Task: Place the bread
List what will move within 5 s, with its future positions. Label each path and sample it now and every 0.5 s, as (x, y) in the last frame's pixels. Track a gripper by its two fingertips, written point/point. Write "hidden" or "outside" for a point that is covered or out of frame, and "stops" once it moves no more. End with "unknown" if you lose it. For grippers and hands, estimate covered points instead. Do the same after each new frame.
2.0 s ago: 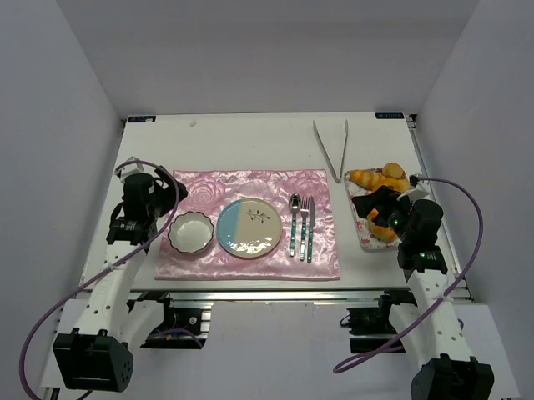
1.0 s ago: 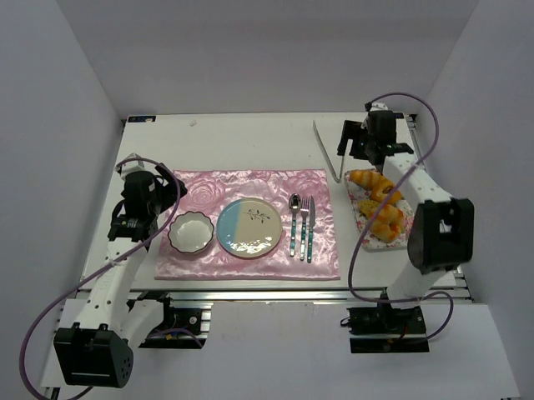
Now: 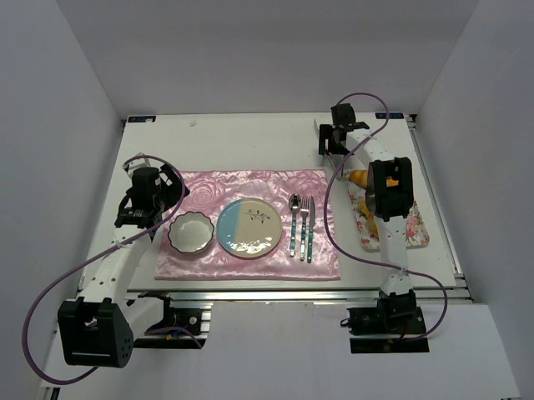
metal tongs: (333, 149) (336, 146) (348, 150) (375, 191) (387, 218) (392, 225) (393, 222) (391, 210) (300, 232) (278, 236) (309, 214)
round golden bread roll: (385, 223) (385, 223) (385, 223) (385, 223) (385, 223) hidden hidden (385, 180) (273, 212) (254, 219) (254, 221)
robot's left gripper: (160, 200)/(183, 185) (158, 201)/(181, 186) (159, 201)/(182, 185) (164, 198)/(187, 184) (169, 199)/(192, 185) (170, 199)/(193, 185) (170, 199)/(193, 185) (171, 199)/(194, 185) (169, 199)/(193, 185) stops
robot's right gripper: (325, 153)/(347, 154) (332, 150)/(342, 151) (342, 141)/(348, 142) (369, 196)/(381, 199) (380, 237)/(399, 243) (374, 236)/(396, 242) (383, 233)/(393, 236) (387, 213)/(395, 216) (294, 236)/(300, 233) (273, 242)/(288, 231) (273, 232)/(292, 221)

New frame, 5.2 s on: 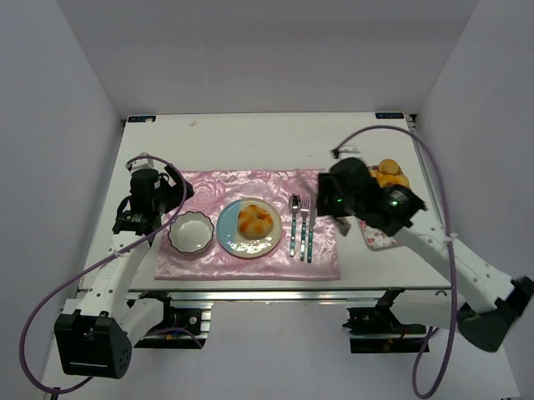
metal tongs: (327, 202) (396, 218) (387, 223) (380, 220) (369, 219) (314, 228) (274, 239) (269, 243) (267, 241) (295, 197) (327, 143)
seeded bread slice: hidden (373, 211) (372, 210) (372, 207) (357, 204) (276, 206) (242, 229) (237, 232) stops
robot's right gripper: (315, 205)/(335, 204) (386, 221)/(404, 232) (376, 223)/(389, 232) (370, 221)/(383, 230) (380, 221)/(384, 225) (321, 223)/(325, 222) (268, 240)/(272, 237) (264, 247)/(270, 241) (261, 251)/(273, 239) (273, 222)/(283, 215) (322, 147)/(333, 147)

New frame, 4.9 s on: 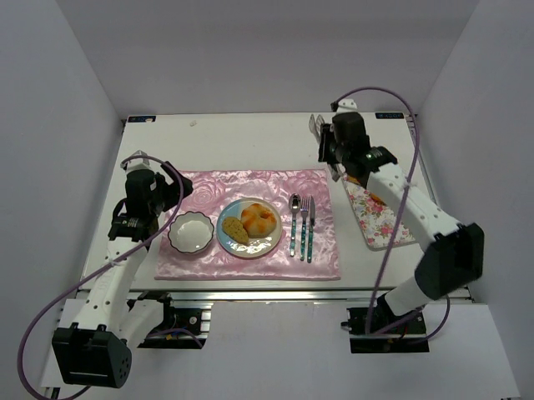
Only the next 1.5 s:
metal tongs: (326, 147) (327, 129) (323, 140) (323, 141)
robot's right gripper: (320, 151)/(332, 150) (323, 135)/(334, 135) (315, 147)/(337, 146) (330, 131)/(357, 134)

